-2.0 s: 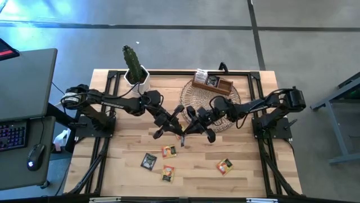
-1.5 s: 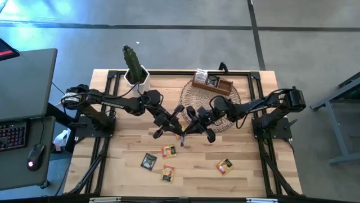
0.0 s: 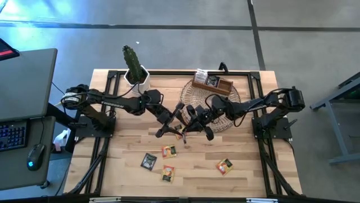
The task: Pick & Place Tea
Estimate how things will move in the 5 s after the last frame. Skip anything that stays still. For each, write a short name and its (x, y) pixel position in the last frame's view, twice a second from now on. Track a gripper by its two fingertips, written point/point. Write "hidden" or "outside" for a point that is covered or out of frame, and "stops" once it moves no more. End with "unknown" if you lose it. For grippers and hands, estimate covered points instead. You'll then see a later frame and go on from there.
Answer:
black tea packet: (184, 138) (201, 104) (214, 77) hidden hidden hidden (213, 80) stops
robot's left gripper: (189, 128)/(184, 135) (184, 113)/(181, 122) (183, 109)/(181, 117) (181, 111)/(179, 119) (181, 111)/(179, 119) (181, 111)/(179, 119) (181, 111)/(179, 119) (181, 111)/(179, 119) (181, 112)/(180, 120) (170, 122)/(170, 129) (154, 154)/(152, 162)
robot's right gripper: (183, 131)/(183, 131) (193, 107)/(193, 107) (216, 77)/(216, 77) (214, 79)/(214, 79) (214, 81)/(215, 79) (213, 83)/(215, 80) (194, 114)/(194, 110) (181, 133)/(180, 129) stops

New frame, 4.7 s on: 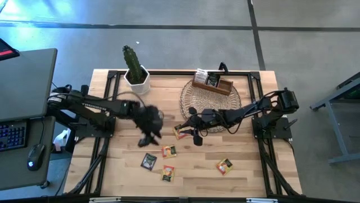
black tea packet: (148, 162) (148, 162) (148, 162) (148, 162) (151, 162) (153, 161) (155, 158) (154, 157) (175, 118) (192, 100) (209, 83)
robot's left gripper: (161, 139)/(159, 145) (149, 156)/(149, 165) (143, 163)/(144, 171) (141, 164)/(143, 171) (144, 161)/(147, 168) (146, 160)/(149, 167) (150, 156)/(153, 162) stops
robot's right gripper: (180, 132)/(179, 128) (179, 134)/(179, 130) (165, 149)/(165, 145) (154, 158)/(154, 154) (156, 156)/(156, 153) (157, 160)/(157, 157) (157, 159)/(157, 156) (158, 155)/(158, 155) (178, 116)/(178, 116) (209, 90)/(209, 90) (213, 81)/(213, 81)

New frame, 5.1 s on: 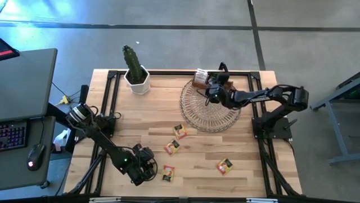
robot's left gripper: (152, 156)/(156, 163) (153, 156)/(156, 162) (154, 157)/(157, 164) (154, 157)/(157, 164) (154, 157)/(157, 164) (154, 157)/(157, 164) (154, 157)/(157, 164) (155, 157)/(158, 164) (163, 145)/(166, 151) stops
robot's right gripper: (214, 81)/(214, 81) (215, 79)/(215, 79) (217, 79)/(217, 79) (216, 81)/(216, 80) (214, 78)/(215, 75) (210, 84)/(211, 80) (192, 122)/(192, 118) (184, 137)/(183, 131) (181, 127)/(180, 121) stops

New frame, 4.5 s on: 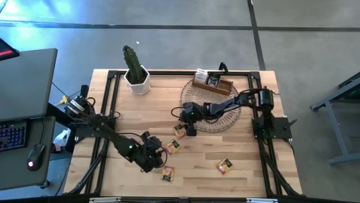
robot's right gripper: (179, 127)/(179, 121) (180, 128)/(180, 123) (180, 126)/(180, 126) (180, 133)/(179, 129) (182, 131)/(181, 123) (183, 135)/(180, 127) (183, 133)/(181, 125) (184, 132)/(183, 127) (183, 127)/(183, 126) (181, 128)/(180, 123) (182, 128)/(181, 122)

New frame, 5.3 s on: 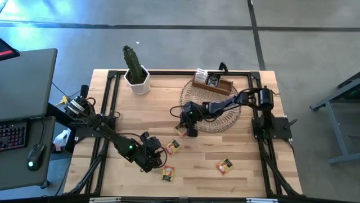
yellow and red tea packet: (181, 129) (184, 129) (215, 87) (221, 84) (224, 83) stops
robot's left gripper: (160, 144)/(164, 151) (160, 144)/(164, 151) (161, 145)/(164, 152) (161, 147)/(164, 153) (161, 146)/(164, 153) (161, 146)/(164, 153) (161, 146)/(164, 153) (161, 147)/(164, 153) (160, 149)/(163, 156) (162, 151)/(164, 157) (165, 153)/(166, 160)
robot's right gripper: (184, 128)/(184, 125) (183, 125)/(183, 125) (216, 80)/(216, 80) (230, 81)/(230, 81) (231, 78)/(231, 78) (230, 80)/(230, 80) (229, 79)/(230, 78) (223, 83)/(226, 80) (203, 116)/(204, 112) (210, 157)/(209, 153) (226, 164)/(227, 159)

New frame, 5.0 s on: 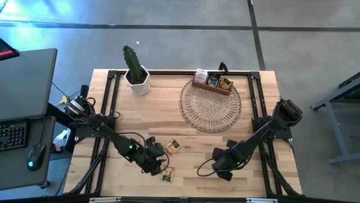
robot's left gripper: (165, 153)/(166, 160) (165, 153)/(166, 161) (165, 153)/(166, 161) (168, 153)/(170, 161) (168, 153)/(170, 161) (168, 153)/(170, 161) (168, 153)/(170, 161) (168, 153)/(170, 161) (169, 151)/(171, 159) (174, 136)/(177, 143) (173, 125)/(176, 131)
robot's right gripper: (226, 164)/(227, 159) (227, 161)/(229, 157) (227, 161)/(229, 158) (226, 161)/(227, 158) (228, 164)/(229, 161) (225, 168)/(226, 161) (225, 168)/(226, 161) (227, 162)/(227, 161) (219, 119)/(219, 119) (231, 85)/(231, 85) (230, 82)/(230, 82)

